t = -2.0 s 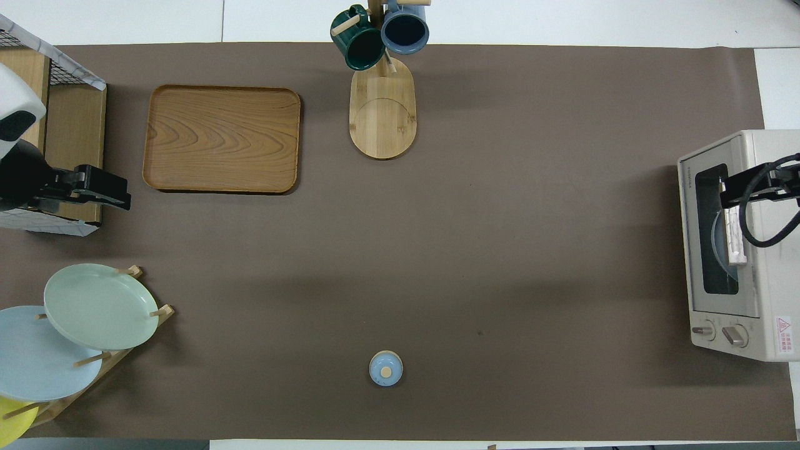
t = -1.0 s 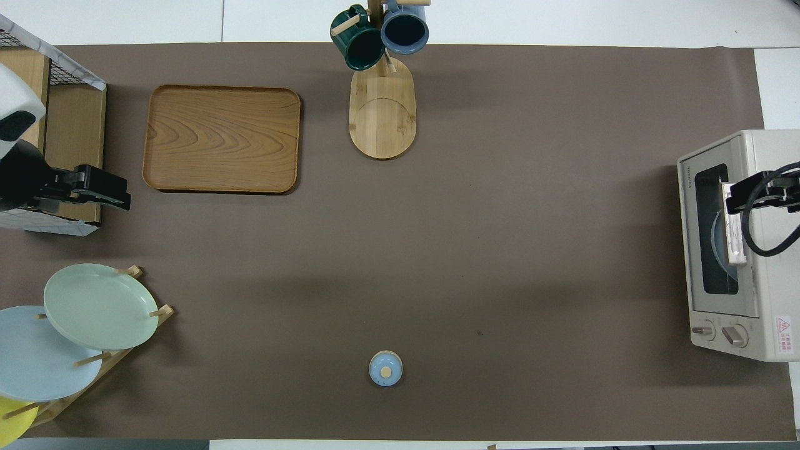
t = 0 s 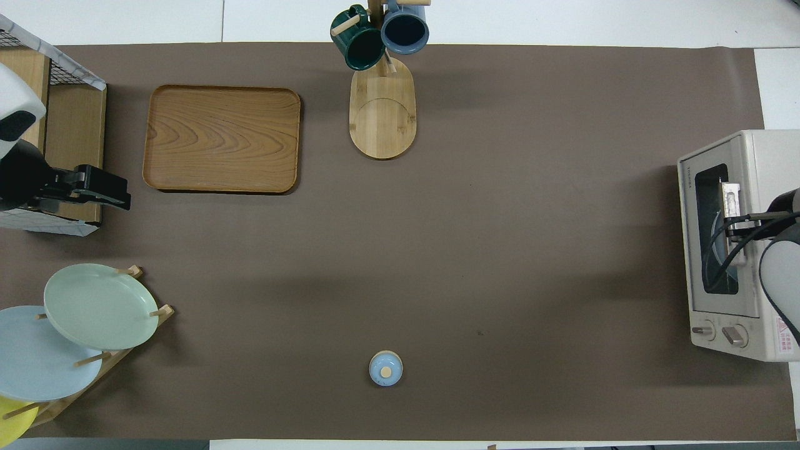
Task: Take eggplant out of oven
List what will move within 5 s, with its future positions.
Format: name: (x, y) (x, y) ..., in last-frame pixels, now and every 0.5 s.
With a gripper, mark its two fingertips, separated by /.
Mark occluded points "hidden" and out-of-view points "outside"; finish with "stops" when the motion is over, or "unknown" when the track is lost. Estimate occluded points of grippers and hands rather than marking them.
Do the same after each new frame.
toaster oven door: (719, 228) (719, 228) (692, 228) (668, 230) (654, 233) (649, 235) stops
light blue plate: (749, 239) (749, 239) hidden hidden hidden hidden hidden (702, 239) (702, 230) hidden hidden
robot's right gripper: (738, 235)/(737, 235) (732, 234)/(732, 234) (686, 231)/(685, 231) (627, 222)/(627, 222) (606, 218)/(605, 218) (599, 202)/(599, 202) (615, 201)/(605, 199) (675, 223)/(648, 219) (662, 231)/(654, 230) (610, 211)/(608, 211) (473, 192)/(472, 192)

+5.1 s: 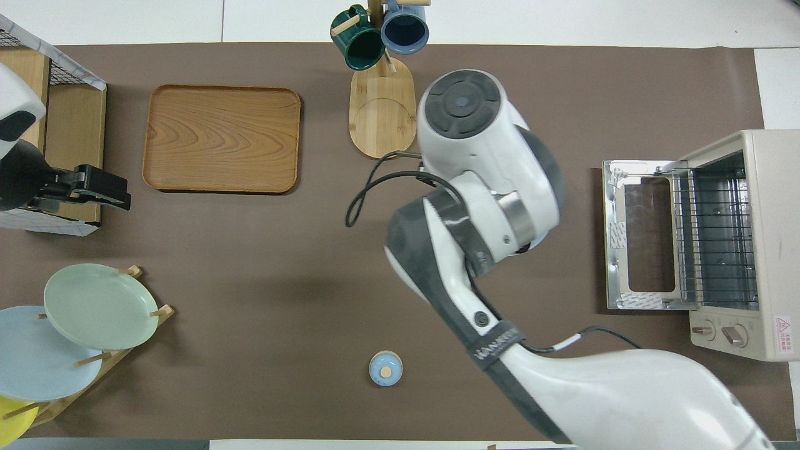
toaster oven door: (648, 235) (648, 235) (648, 235) (648, 235) (648, 235) (649, 234) (662, 232) (700, 228) (719, 228) stops
dark purple eggplant: hidden (424, 211) (424, 211) hidden (411, 212) (406, 214) stops
robot's left gripper: (123, 200)/(55, 203) (123, 200)/(55, 203) (123, 200)/(55, 203) (129, 201)/(62, 203) (246, 208)/(183, 208) (370, 218)/(319, 226) (416, 221)/(369, 229) (431, 224)/(387, 230) (432, 231)/(388, 233) (431, 229)/(390, 229) (423, 231)/(404, 230)
robot's right gripper: (452, 191)/(451, 191) (377, 208)/(376, 208) (377, 206)/(374, 205) (430, 198)/(412, 195) (555, 211)/(545, 209) (600, 236)/(592, 235) (609, 235)/(600, 235) (695, 229)/(682, 230) (744, 225)/(717, 229) (754, 211)/(715, 213) (784, 222)/(713, 224)

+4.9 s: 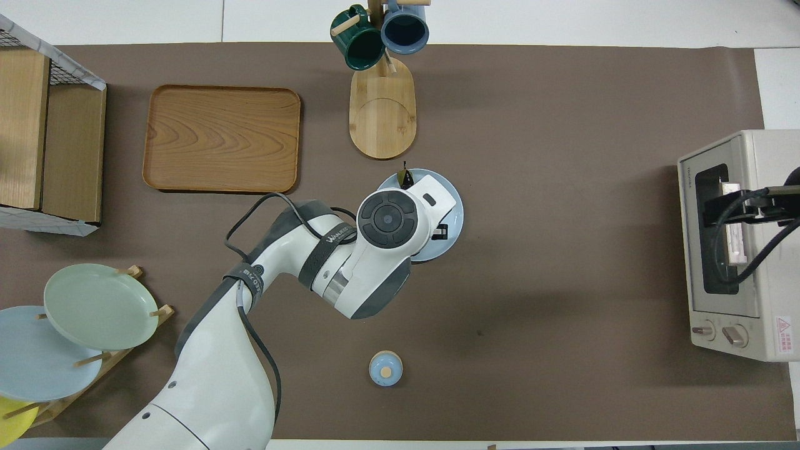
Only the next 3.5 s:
dark purple eggplant: (406, 214) (394, 196) (281, 141) (221, 122) (211, 119) (218, 121) stops
robot's left gripper: (424, 231)/(402, 231) (418, 216)/(399, 217) (299, 156)/(278, 158) (209, 137)/(190, 139) (224, 133)/(206, 134) (220, 124)/(176, 126) (143, 130)/(88, 134) (82, 197)/(13, 199)
robot's right gripper: (780, 218)/(710, 220) (776, 220)/(707, 221) (787, 211)/(717, 211) outside/(738, 211) stops

